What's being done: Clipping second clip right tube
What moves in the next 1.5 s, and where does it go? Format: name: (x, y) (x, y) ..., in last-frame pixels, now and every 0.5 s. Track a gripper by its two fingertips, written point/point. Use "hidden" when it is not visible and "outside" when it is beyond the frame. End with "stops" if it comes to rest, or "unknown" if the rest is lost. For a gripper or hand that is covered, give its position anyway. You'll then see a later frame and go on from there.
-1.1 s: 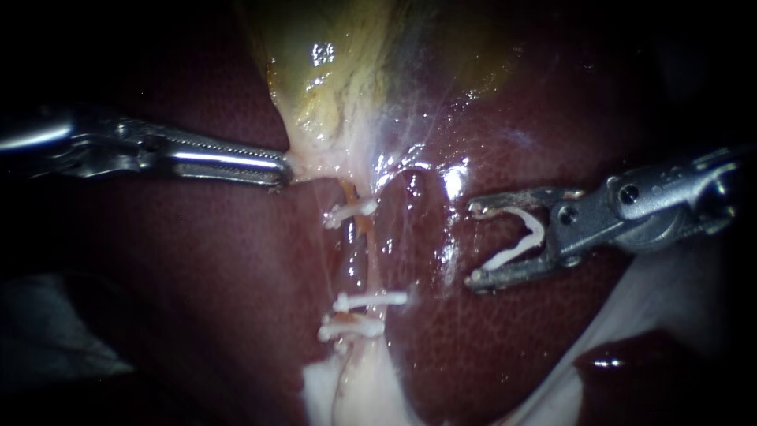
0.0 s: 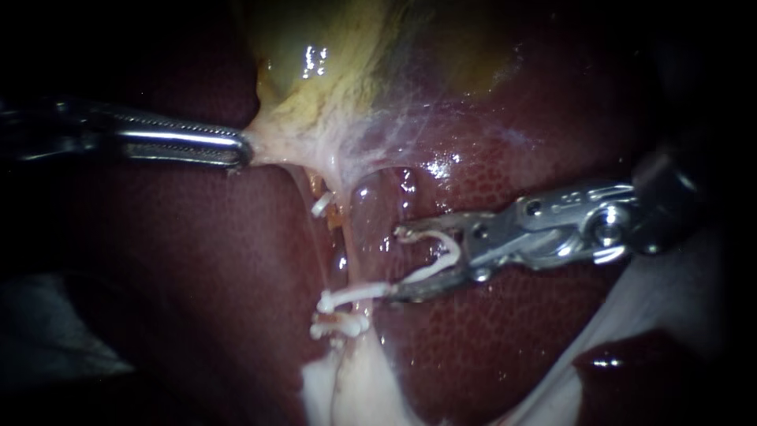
white surgical clip: (431, 254) (378, 267) (352, 289) (347, 306)
right gripper: (396, 232)/(390, 295) (349, 246)/(336, 302) (317, 274)/(313, 322) (309, 295)/(309, 343)

